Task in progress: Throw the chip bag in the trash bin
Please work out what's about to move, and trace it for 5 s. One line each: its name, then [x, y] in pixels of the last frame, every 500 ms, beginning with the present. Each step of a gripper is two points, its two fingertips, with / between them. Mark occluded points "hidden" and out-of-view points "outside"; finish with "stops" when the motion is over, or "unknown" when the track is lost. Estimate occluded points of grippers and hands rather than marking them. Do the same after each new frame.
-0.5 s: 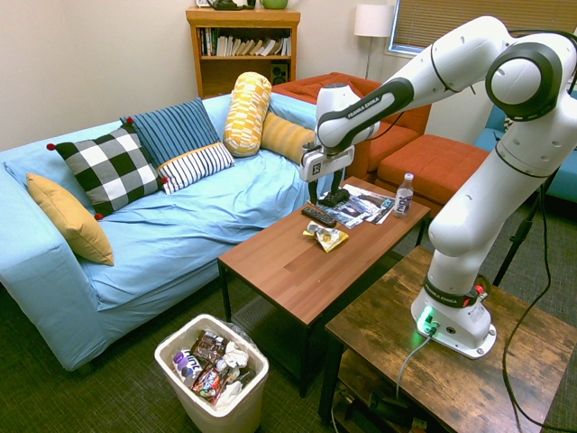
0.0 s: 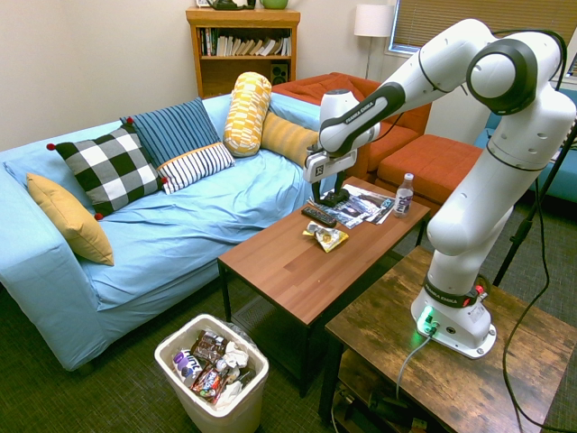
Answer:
yellow chip bag: [326, 236] [326, 236] [326, 236] [327, 236] [327, 235] [324, 231] [305, 218] [270, 224] [248, 245] [229, 269] [211, 294]
robot gripper: [317, 203]/[336, 195] [316, 216]/[334, 207] [314, 229]/[332, 220] [313, 239]/[331, 229] [312, 239]/[327, 230] [312, 233]/[318, 229] [295, 219]/[300, 217] [259, 223]/[265, 219] [235, 244]/[241, 241] [215, 270]/[221, 266] [195, 296]/[201, 292]

